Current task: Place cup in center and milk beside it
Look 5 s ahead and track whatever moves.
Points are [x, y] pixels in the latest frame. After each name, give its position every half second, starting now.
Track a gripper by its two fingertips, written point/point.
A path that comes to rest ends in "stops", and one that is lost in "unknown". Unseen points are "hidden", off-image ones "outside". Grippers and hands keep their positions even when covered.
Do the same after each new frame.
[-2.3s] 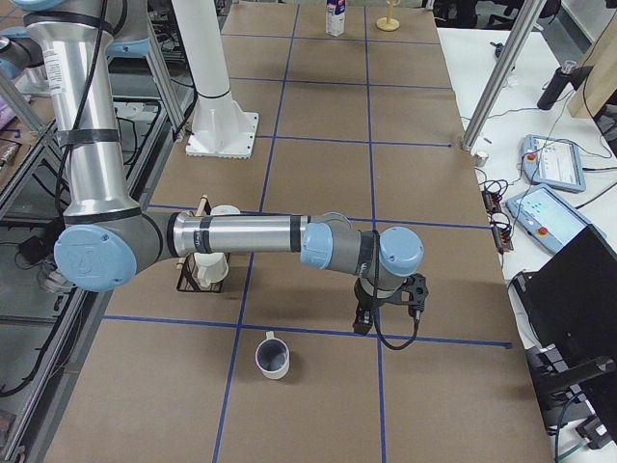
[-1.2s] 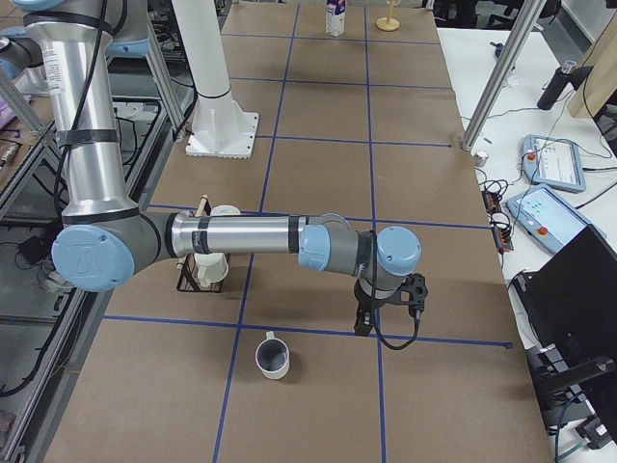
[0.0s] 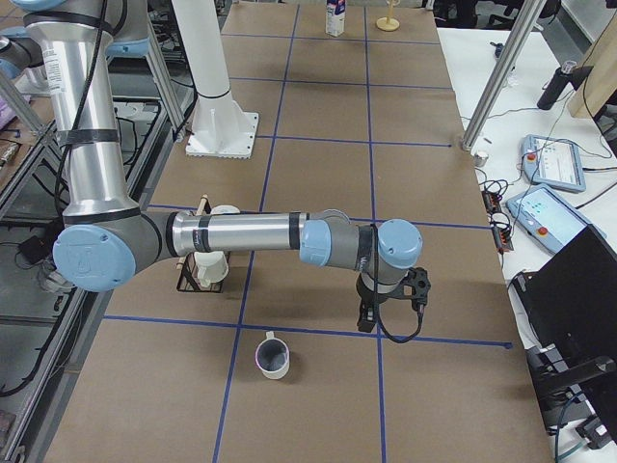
white cup with dark interior: [273, 358] [273, 358] [273, 358] [273, 358] hidden hidden hidden hidden hidden [383, 262] [387, 200]
robot's right gripper: [364, 290]/[361, 325] [370, 288]/[368, 322] [348, 308]/[347, 343] [300, 335]/[297, 371] [280, 350]/[275, 387] [274, 357]/[269, 394] [272, 359]/[268, 394] [275, 372]/[275, 378] [313, 347]/[313, 349] [389, 282]/[389, 284] [412, 195]/[412, 196]

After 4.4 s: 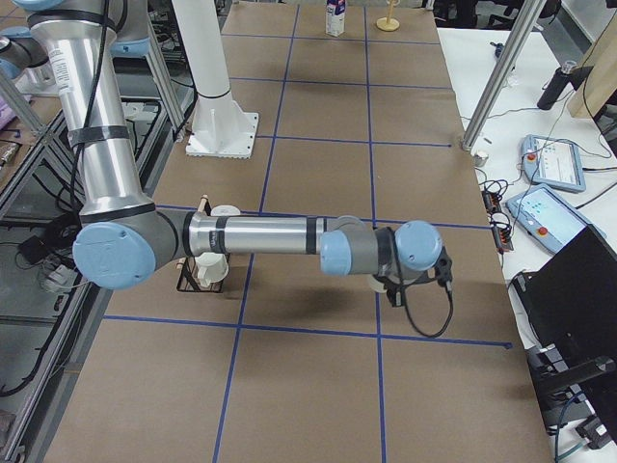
white cup with dark interior: [383, 273] [386, 211] [388, 151] [376, 138] stops
robot's right gripper: [377, 297]/[377, 298] [414, 209]/[414, 210] [391, 151]/[391, 152] [379, 139]/[379, 140] [378, 139]/[379, 140] [375, 140]/[375, 141] [381, 127]/[385, 142] [394, 146]/[397, 168] [395, 181]/[401, 205] [394, 191]/[401, 215] [393, 192]/[399, 216]

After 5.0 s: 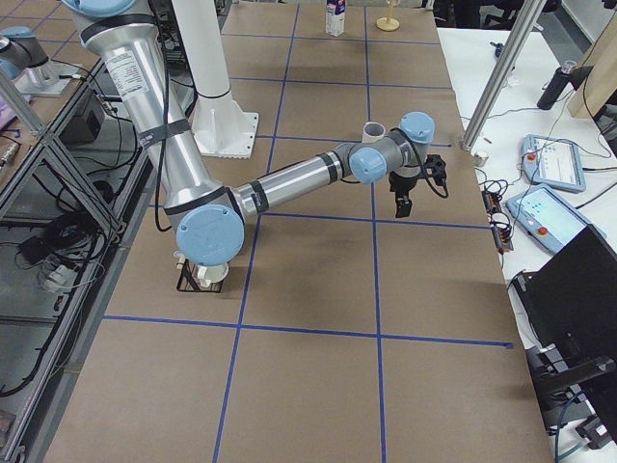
blue and white milk carton: [335, 15] [335, 15] [335, 15] [335, 15] [336, 14] [341, 12] [355, 22] [371, 35] [373, 59] [369, 86] [370, 102]
robot's left gripper: outside outside outside outside/[332, 2] outside/[334, 6] outside/[341, 4] outside [382, 12]/[381, 16] [376, 46]/[378, 50] [374, 73]/[377, 78] [376, 85]/[378, 91]
robot's right gripper: [394, 192]/[399, 216] [393, 195]/[399, 219] [389, 203]/[395, 228] [381, 206]/[386, 232] [372, 214]/[378, 240] [370, 217]/[376, 243] [366, 226]/[370, 253] [356, 247]/[360, 276] [350, 257]/[353, 287] stops

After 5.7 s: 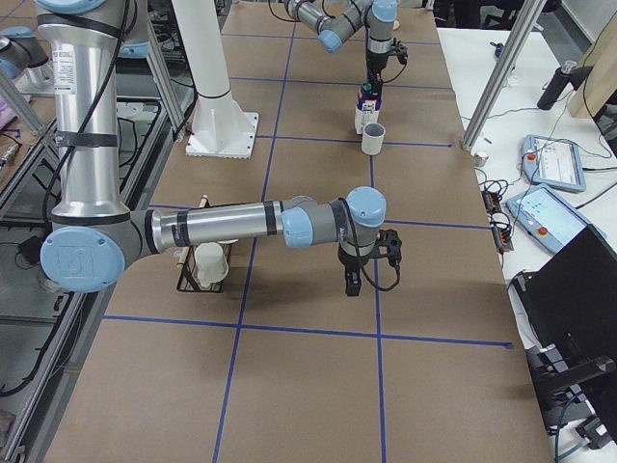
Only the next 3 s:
robot's left gripper: [372, 94]/[374, 100] [372, 88]/[376, 100] [371, 64]/[375, 74] [369, 29]/[372, 38] [361, 2]/[359, 12] outside outside
robot's right gripper: [347, 261]/[350, 291] [347, 261]/[350, 291] [346, 273]/[347, 304] [349, 285]/[351, 315] [347, 292]/[346, 323] [344, 289]/[339, 321] [344, 290]/[338, 323]

